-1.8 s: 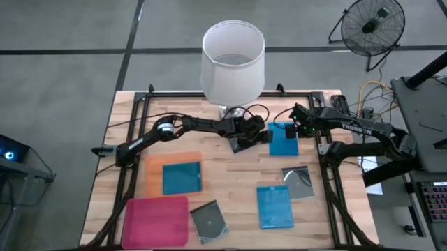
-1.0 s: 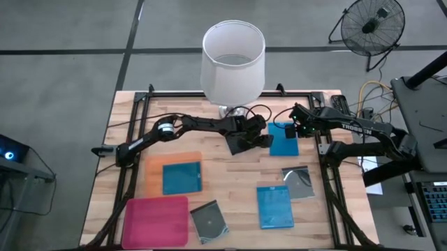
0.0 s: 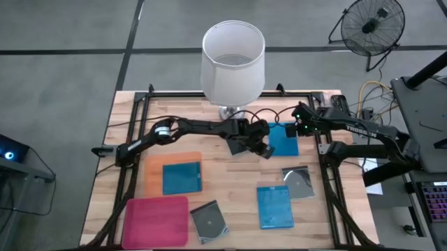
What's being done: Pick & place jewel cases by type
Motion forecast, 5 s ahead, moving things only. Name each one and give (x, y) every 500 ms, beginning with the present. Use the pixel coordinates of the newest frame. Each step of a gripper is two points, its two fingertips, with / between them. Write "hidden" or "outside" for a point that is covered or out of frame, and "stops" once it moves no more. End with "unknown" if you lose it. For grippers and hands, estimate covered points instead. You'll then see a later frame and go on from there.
black CD jewel case: (240, 140) (240, 140) (239, 141) (231, 142) (219, 142) stops
robot's left gripper: (265, 153)/(265, 153) (248, 146)/(248, 146) (241, 145)/(241, 145) (231, 147)/(231, 147) (220, 145)/(220, 145) (254, 144)/(254, 144) (263, 141)/(263, 141) (267, 138)/(268, 138) (268, 136)/(272, 137) (266, 129)/(270, 129) (268, 134)/(273, 134)

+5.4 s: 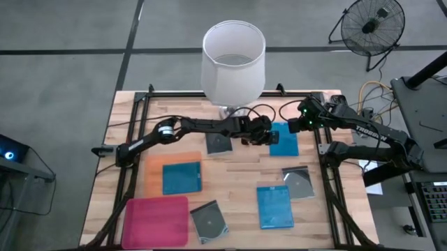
robot's right gripper: (299, 125)/(299, 125) (299, 125)/(299, 125) (301, 127)/(301, 127) (301, 129)/(301, 129) (303, 138)/(303, 138) (303, 143)/(303, 143) (301, 145)/(301, 145) (298, 145)/(298, 145) (294, 146)/(294, 146) stops

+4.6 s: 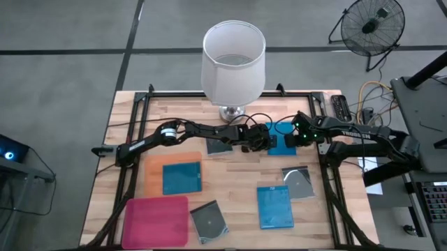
robot's left gripper: (268, 148)/(272, 147) (269, 150)/(274, 149) (268, 150)/(273, 149) (266, 150)/(271, 149) (262, 149)/(266, 149) (254, 148)/(259, 148) (251, 150)/(256, 150) (254, 151)/(259, 151) (258, 147)/(263, 148) (250, 149)/(254, 150) (235, 148)/(240, 149)

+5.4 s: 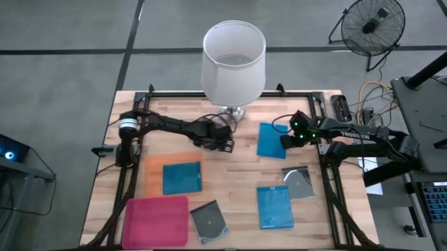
robot's left gripper: (215, 146)/(220, 147) (224, 144)/(228, 145) (237, 146)/(242, 146) (254, 145)/(259, 146) (250, 144)/(255, 145) (252, 145)/(258, 146) stops

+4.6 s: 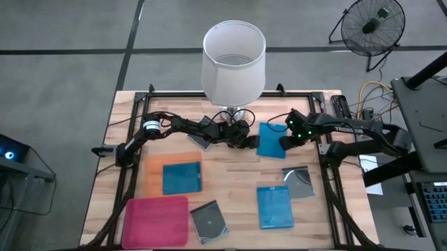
blue Blu-ray case: (272, 141) (269, 140) (267, 139) (266, 138) (264, 138) (263, 141) (263, 141) (262, 144) (247, 151) (218, 159) (188, 166)
robot's left gripper: (253, 148)/(258, 148) (253, 147)/(258, 147) (253, 146)/(259, 146) (254, 146)/(260, 146) (258, 147)/(263, 147) (260, 151)/(265, 150) (261, 150)/(261, 150) (260, 155)/(260, 155) (246, 162)/(246, 162) (191, 166)/(191, 166) (168, 169)/(168, 169)
robot's right gripper: (289, 146)/(289, 146) (283, 144)/(283, 144) (280, 146)/(280, 146) (279, 147)/(279, 147) (279, 147)/(279, 147) (275, 147)/(275, 147) (275, 146)/(275, 146) (285, 140)/(285, 140) (289, 126)/(289, 126) stops

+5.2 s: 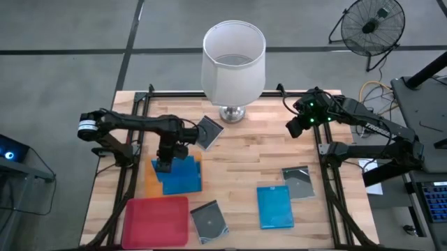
blue Blu-ray case: (175, 169) (179, 172) (182, 175) stops
robot's left gripper: (162, 169)/(162, 169) (166, 174)/(166, 174) (166, 181)/(166, 181) (173, 176)/(172, 179) (175, 167)/(173, 173) (175, 164)/(173, 171) (193, 170)/(192, 174) (208, 175)/(208, 175) (211, 177)/(211, 177) (212, 174)/(212, 174) (216, 171)/(216, 171)
robot's right gripper: (286, 127)/(286, 127) (286, 127)/(286, 127) (286, 126)/(286, 126) (285, 126)/(285, 126) (285, 126)/(285, 126) (285, 127)/(285, 127) (283, 140)/(283, 140) (287, 163)/(287, 163) (294, 193)/(294, 193) (297, 214)/(297, 214) (299, 220)/(299, 220)

